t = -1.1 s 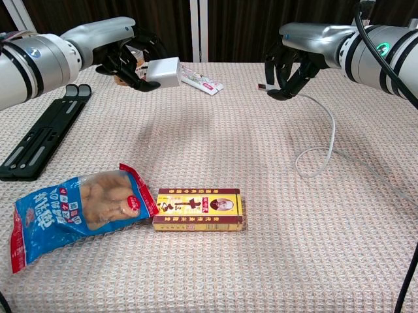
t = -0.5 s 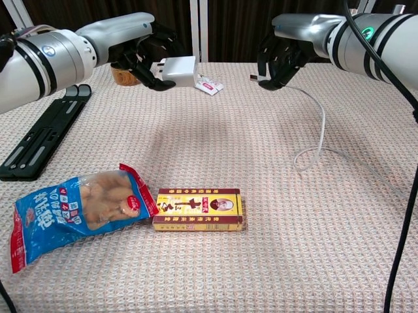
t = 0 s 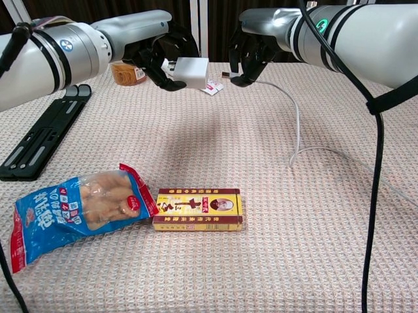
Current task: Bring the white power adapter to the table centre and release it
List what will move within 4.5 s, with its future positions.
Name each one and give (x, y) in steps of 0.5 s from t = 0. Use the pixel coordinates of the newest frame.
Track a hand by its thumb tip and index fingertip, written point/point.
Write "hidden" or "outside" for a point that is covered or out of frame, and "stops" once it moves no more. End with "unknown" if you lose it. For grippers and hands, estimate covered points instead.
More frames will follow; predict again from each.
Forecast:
white power adapter: (191, 72) (194, 75) (196, 76) (198, 77) (199, 80) (198, 82) (196, 83) (188, 88) (182, 103) (181, 121)
white USB cable: (310, 145) (306, 145) (305, 145) (305, 145) (304, 145) (304, 145) (303, 145) (300, 147) (298, 150) (298, 152)
left robot hand: (184, 85)/(196, 58) (187, 86)/(198, 60) (190, 87)/(201, 61) (192, 88)/(203, 62) (192, 90)/(204, 65) (192, 93)/(203, 67) (191, 94)/(202, 68) (183, 99)/(194, 74) (153, 98)/(166, 71) (111, 93)/(127, 60)
right robot hand: (232, 80)/(234, 71) (225, 81)/(228, 71) (224, 82)/(226, 73) (224, 84)/(227, 75) (222, 85)/(224, 76) (218, 86)/(220, 77) (218, 88)/(218, 78) (232, 91)/(224, 48) (281, 80)/(273, 21) (347, 59)/(348, 10)

